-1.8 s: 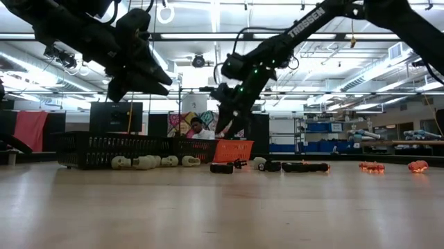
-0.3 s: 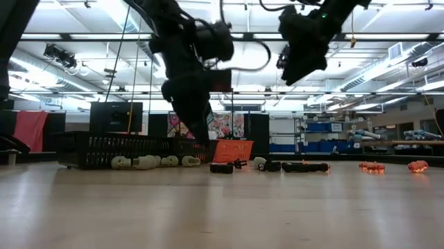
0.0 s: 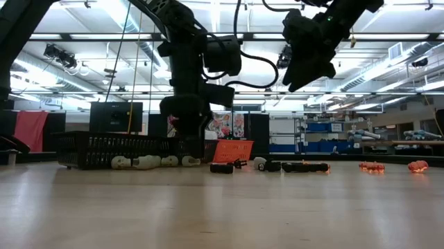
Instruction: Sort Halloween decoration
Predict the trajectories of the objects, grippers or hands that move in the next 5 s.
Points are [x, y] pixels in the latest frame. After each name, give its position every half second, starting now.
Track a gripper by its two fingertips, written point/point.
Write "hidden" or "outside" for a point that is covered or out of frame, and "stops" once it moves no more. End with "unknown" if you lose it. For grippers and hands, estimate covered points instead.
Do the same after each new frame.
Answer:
white skull decoration: [191, 161] [191, 161] [191, 157] [192, 143] [192, 136] [192, 153] [193, 161] [194, 162] [197, 161] [196, 161] [193, 150]
robot's left gripper: [200, 156]/[197, 158] [192, 166]/[186, 168] [190, 166]/[188, 167] [196, 153]/[195, 153] [196, 123]/[195, 122] [183, 130]/[183, 130] [200, 127]/[199, 125] [196, 148]/[191, 144] [198, 163]/[194, 164] stops

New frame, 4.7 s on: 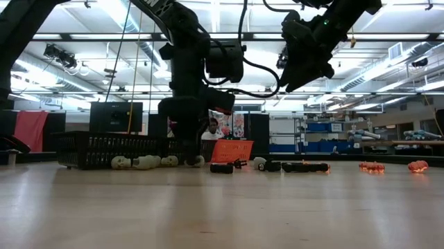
white skull decoration: [195, 161] [191, 145] [188, 129] hidden hidden hidden hidden hidden hidden hidden hidden
white skull decoration: [169, 161] [169, 161] [169, 161] [169, 161] [169, 161] [169, 161] [169, 161] [174, 161] [181, 161] [198, 163] [198, 163]
robot's left gripper: [194, 165]/[192, 166] [196, 162]/[196, 162] [197, 125]/[197, 125] [177, 131]/[177, 131] [172, 133]/[173, 132] [190, 127]/[188, 125] [186, 149]/[182, 148] [170, 164]/[163, 165] [167, 166]/[163, 166] [168, 164]/[165, 163] [202, 148]/[197, 146]

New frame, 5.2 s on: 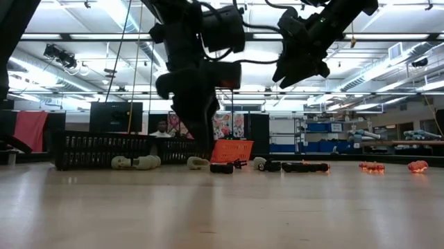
white skull decoration: [198, 163] [198, 163] [196, 163] [188, 163] [187, 158] [186, 138] [201, 138] [205, 159] [178, 162] stops
robot's left gripper: [210, 148]/[206, 148] [198, 164]/[193, 166] [200, 163]/[199, 163] [194, 164]/[194, 164] [194, 164]/[194, 164] [195, 145]/[195, 145] [189, 121]/[189, 121] [191, 121]/[191, 121] [205, 125]/[204, 121] [192, 150]/[187, 148] [179, 166]/[173, 166]

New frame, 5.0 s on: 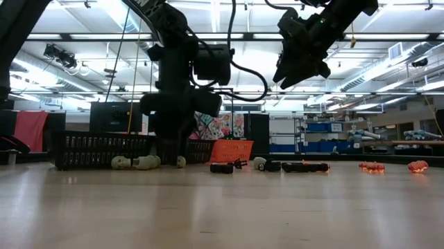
white skull decoration: [177, 162] [176, 162] [178, 160] [189, 135] [188, 126] hidden hidden hidden hidden hidden hidden
white skull decoration: [153, 161] [153, 161] [153, 161] [153, 161] [153, 161] [153, 161] [153, 161] [162, 161] [167, 161] stops
robot's left gripper: [179, 166]/[173, 166] [178, 166]/[176, 166] [181, 161]/[180, 161] [193, 141]/[193, 141] [188, 128]/[189, 128] [186, 134]/[189, 132] [171, 133]/[162, 129] [147, 160]/[128, 162] [152, 165]/[135, 167] [153, 165]/[143, 167] [145, 165]/[143, 165]

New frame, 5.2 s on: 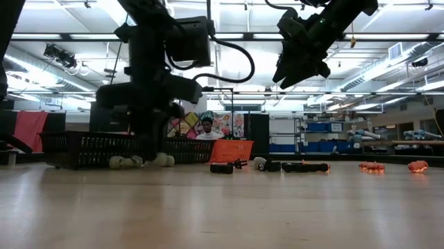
white skull decoration: [156, 160] [167, 162] [168, 162] [168, 162] [165, 162] [167, 151] [179, 127] [173, 138] hidden hidden hidden
robot's left gripper: [154, 160]/[153, 160] [171, 140]/[171, 140] [174, 151]/[168, 150] [166, 164]/[159, 164] [161, 165]/[160, 165] [166, 152]/[166, 152] [178, 124]/[178, 124] [173, 135]/[174, 135] [187, 127]/[185, 126] [181, 143]/[176, 142] [173, 158]/[164, 158]

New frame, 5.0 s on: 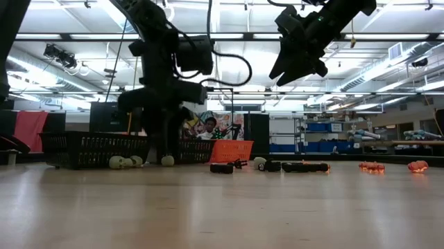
white skull decoration: [167, 161] [164, 161] [175, 158] [192, 133] [196, 120] hidden hidden hidden hidden hidden hidden
black spider decoration: [238, 164] [238, 164] [238, 164] [238, 164] [238, 164] [238, 164] [238, 164] [238, 164] [231, 162] [190, 144] [146, 120]
robot's left gripper: [174, 156]/[165, 156] [163, 166]/[157, 167] [171, 160]/[170, 160] [195, 137]/[195, 137] [183, 126]/[183, 126] [176, 132]/[177, 131] [224, 122]/[223, 120] [243, 150]/[245, 150] [239, 165]/[239, 165] [195, 139]/[195, 139] [118, 121]/[118, 121]
robot's right gripper: [271, 78]/[278, 85] [272, 79]/[279, 85] [272, 79]/[279, 85] [272, 79]/[279, 85] [272, 79]/[280, 86] [271, 78]/[278, 84] [274, 80]/[281, 87] [281, 85]/[288, 92] [282, 85]/[288, 92] [280, 84]/[287, 91] [277, 73]/[280, 83]

